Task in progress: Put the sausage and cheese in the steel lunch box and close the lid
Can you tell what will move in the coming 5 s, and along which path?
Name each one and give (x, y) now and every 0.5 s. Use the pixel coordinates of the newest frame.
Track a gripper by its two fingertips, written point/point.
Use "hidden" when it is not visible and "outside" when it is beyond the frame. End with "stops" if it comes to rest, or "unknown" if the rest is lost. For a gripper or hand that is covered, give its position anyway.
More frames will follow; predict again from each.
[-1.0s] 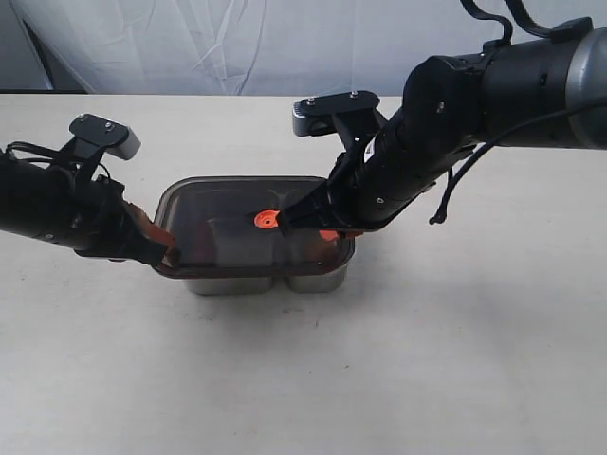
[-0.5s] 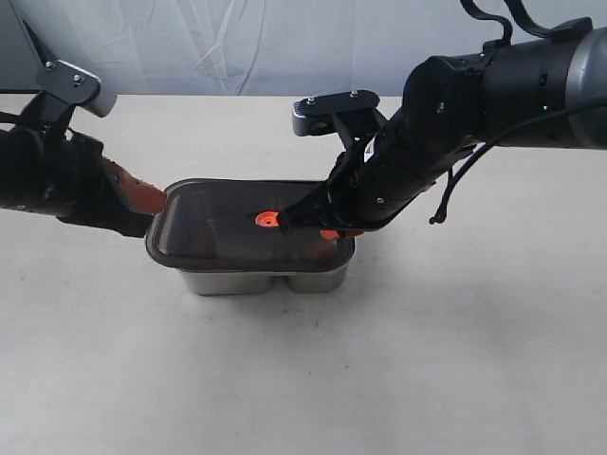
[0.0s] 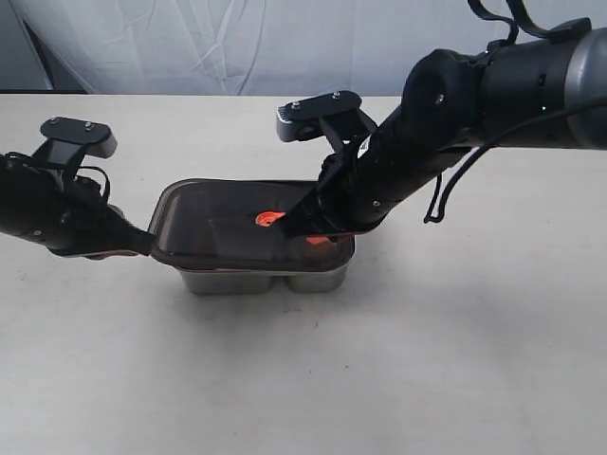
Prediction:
robot's left gripper: (140, 246)/(140, 246) (160, 252)/(160, 252) (164, 264)/(164, 264) (162, 277)/(163, 277) (137, 284)/(138, 285) (142, 228)/(143, 228) (160, 256)/(160, 256) (167, 251)/(167, 252) (172, 256)/(173, 256) (168, 214)/(168, 214) (188, 253)/(188, 253)
robot's right gripper: (310, 236)/(310, 236) (309, 254)/(309, 254) (308, 253)/(308, 253) (308, 252)/(308, 252) (306, 229)/(306, 229) (302, 229)/(302, 229) (302, 229)/(302, 229) (303, 229)/(303, 229) (304, 229)/(304, 229) (307, 247)/(307, 247) (304, 250)/(304, 250)

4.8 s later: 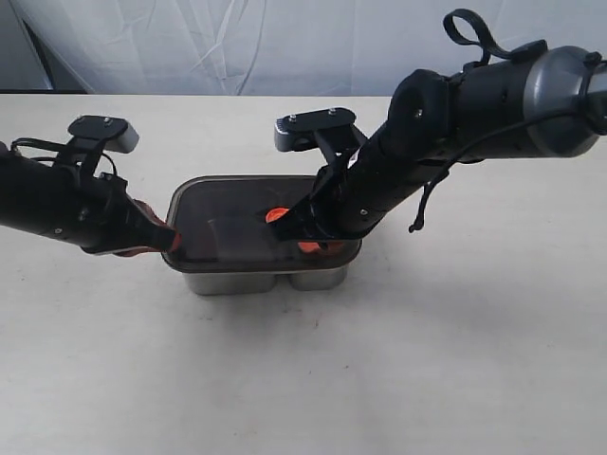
robot's left gripper: (182, 248)/(182, 248) (190, 260)/(190, 260) (195, 261)/(195, 261) (183, 192)/(184, 193) (60, 175)/(60, 175) outside outside outside outside stops
robot's right gripper: (304, 251)/(304, 251) (304, 252)/(304, 252) (304, 255)/(304, 255) (304, 194)/(304, 194) (403, 193)/(403, 193) (453, 289)/(453, 289) (451, 288)/(451, 288) (449, 287)/(449, 287) (449, 287)/(449, 287) (530, 244)/(530, 244) outside

